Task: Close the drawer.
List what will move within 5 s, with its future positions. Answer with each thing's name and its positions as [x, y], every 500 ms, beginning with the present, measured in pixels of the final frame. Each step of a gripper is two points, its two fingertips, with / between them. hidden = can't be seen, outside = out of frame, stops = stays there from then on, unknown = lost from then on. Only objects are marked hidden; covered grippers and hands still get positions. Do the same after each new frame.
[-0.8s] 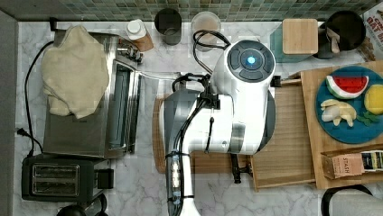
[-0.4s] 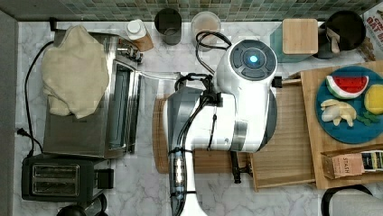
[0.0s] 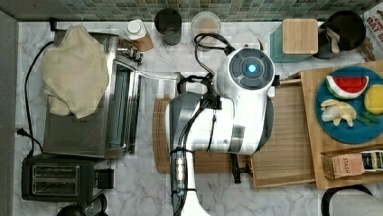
wooden drawer with black handle: [278, 135] [278, 135] [278, 135] [278, 135] [278, 135] [279, 135] [282, 134] [291, 133] [312, 131] [332, 128] [336, 127]
gripper: [223, 98]/[219, 95] [216, 113]/[211, 111] [211, 121]/[206, 121] [211, 130]/[206, 130] [214, 136]/[209, 136] [219, 136]/[215, 136] [228, 135]/[223, 135] [237, 133]/[232, 133] [259, 131]/[255, 132] [284, 128]/[280, 128] [284, 126]/[280, 126]

